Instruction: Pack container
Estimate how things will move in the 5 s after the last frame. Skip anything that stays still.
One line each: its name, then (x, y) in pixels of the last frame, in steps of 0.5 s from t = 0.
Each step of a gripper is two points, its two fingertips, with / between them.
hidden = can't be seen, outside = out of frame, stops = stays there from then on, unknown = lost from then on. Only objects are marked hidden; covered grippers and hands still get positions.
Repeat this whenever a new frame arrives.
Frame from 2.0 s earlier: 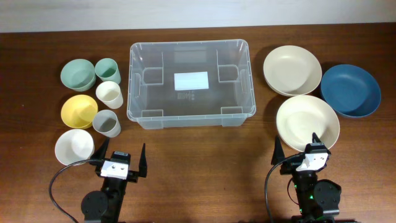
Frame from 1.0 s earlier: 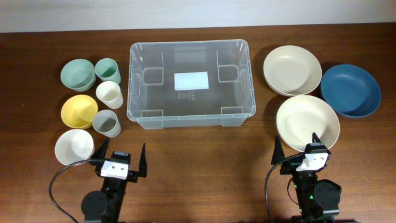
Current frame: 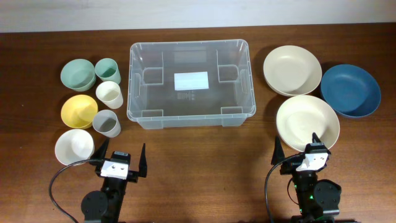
robot's right gripper: (278, 136)/(310, 134) (274, 136)/(307, 132) (279, 130)/(314, 125) (282, 109)/(320, 99) (332, 112)/(355, 139) (328, 132)/(340, 162) (328, 133)/(339, 162) (316, 130)/(328, 157) (317, 135)/(324, 152) (317, 139)/(322, 149) (317, 148)/(317, 148)

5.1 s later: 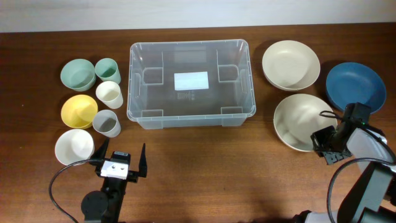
cream plate: (305, 123) (308, 112) (315, 58) (203, 56) (170, 63) (171, 66) (170, 74) (170, 76) (170, 78) (171, 83) (171, 85)
robot's right gripper: (316, 150)/(316, 150) (323, 138)/(323, 138) (327, 86)/(327, 86) (227, 71)/(228, 72) (200, 71)/(201, 71) (199, 75)/(200, 75) (196, 81)/(198, 82) (196, 84)/(197, 85) (194, 85)/(196, 86) (194, 87)/(197, 88) (184, 85)/(199, 93)

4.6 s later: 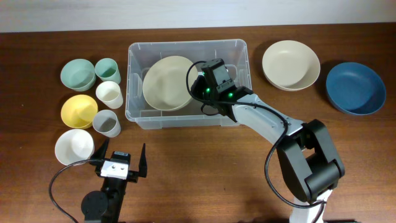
cream plate: (171, 84) (171, 85) (171, 86) (177, 86) stops
cream plate: (291, 66) (291, 66) (291, 66) (291, 66) (291, 66) (291, 66) (291, 66) (291, 66) (291, 66) (280, 65) (291, 42)
clear plastic container: (189, 84) (189, 84) (189, 84) (195, 84) stops
robot's right gripper: (192, 87)/(196, 89) (183, 84)/(198, 94) (184, 79)/(204, 87) (293, 53)/(311, 77) (300, 53)/(314, 79) (289, 67)/(300, 91) (287, 74)/(297, 96) (288, 77)/(296, 93) (288, 79)/(295, 94) (292, 85)/(292, 85) (298, 72)/(298, 72)

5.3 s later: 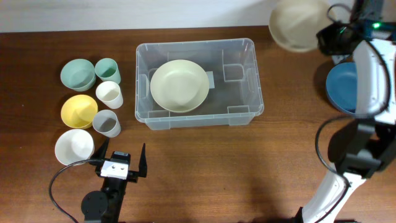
cream plate: (301, 24) (225, 24) (196, 37) (185, 56) (175, 72) (176, 74) (177, 76) (179, 84) stops
robot's right gripper: (319, 42)/(319, 42) (257, 29)/(257, 29) (202, 61)/(202, 61) (199, 74)/(199, 74) (203, 74)/(203, 74) (205, 76)/(205, 76) (205, 79)/(206, 79) (202, 81)/(209, 84) (198, 79)/(210, 84) (205, 53)/(231, 59) (335, 42)/(354, 68)

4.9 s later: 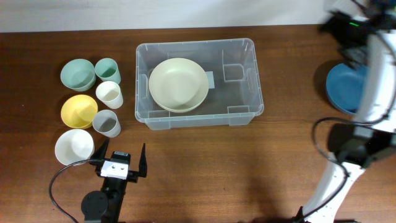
blue plate: (356, 89) (356, 89) (356, 89) (356, 89) (355, 89) (351, 86) (346, 77) (343, 73) stops
robot's right gripper: (322, 35)/(343, 60) (352, 83)/(364, 111) (351, 99)/(360, 125) (351, 103)/(358, 128) (352, 103)/(358, 122) (356, 111)/(356, 111) (356, 100)/(356, 100) (367, 60)/(367, 60) (350, 78)/(357, 91) (346, 83)/(354, 97) (341, 89)/(349, 103)

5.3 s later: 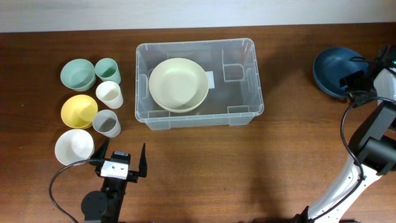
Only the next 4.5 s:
blue plate: (342, 72) (342, 72) (337, 71) (332, 69) (281, 49) (230, 28) (180, 58) (179, 70) (174, 79) (178, 82)
robot's right gripper: (341, 87)/(349, 101) (341, 89)/(349, 103) (345, 95)/(346, 95) (341, 91)/(341, 91) (351, 51)/(351, 51) (251, 43)/(251, 43) (208, 65)/(208, 65) (205, 77)/(205, 77) (200, 84)/(200, 84) (203, 85)/(205, 86)

